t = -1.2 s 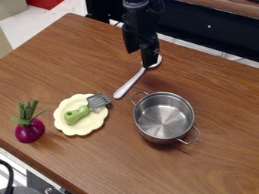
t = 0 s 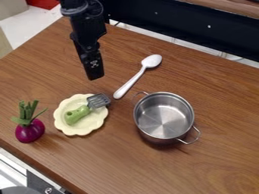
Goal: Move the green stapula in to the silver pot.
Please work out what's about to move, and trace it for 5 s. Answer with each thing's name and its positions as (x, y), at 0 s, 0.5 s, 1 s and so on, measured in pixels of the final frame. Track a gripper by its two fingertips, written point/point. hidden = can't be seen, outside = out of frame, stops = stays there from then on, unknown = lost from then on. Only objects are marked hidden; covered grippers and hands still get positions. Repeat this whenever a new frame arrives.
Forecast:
green-handled spatula: (88, 108) (88, 108) (88, 108) (88, 108) (88, 106) (87, 104) (87, 102) (92, 85) (114, 77) (154, 95) (167, 104)
black robot gripper: (86, 61)/(96, 78) (81, 74)/(90, 91) (76, 87)/(83, 105) (71, 101)/(77, 119) (72, 104)/(77, 119) (74, 104)/(78, 116) (76, 105)/(79, 113) (81, 90)/(84, 97) (102, 83)/(107, 91) (141, 101)/(148, 109) (153, 109)/(162, 119)

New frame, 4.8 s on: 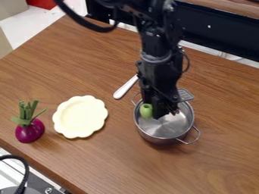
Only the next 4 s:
green-handled spatula: (167, 103) (168, 107) (170, 111) (171, 115) stops
black robot gripper: (154, 109)/(161, 117) (153, 109)/(164, 122) (152, 109)/(167, 126) (151, 109)/(170, 131) (145, 101)/(164, 124) (134, 89)/(153, 110) (116, 89)/(132, 111) (95, 75)/(109, 94) (74, 61)/(86, 77)

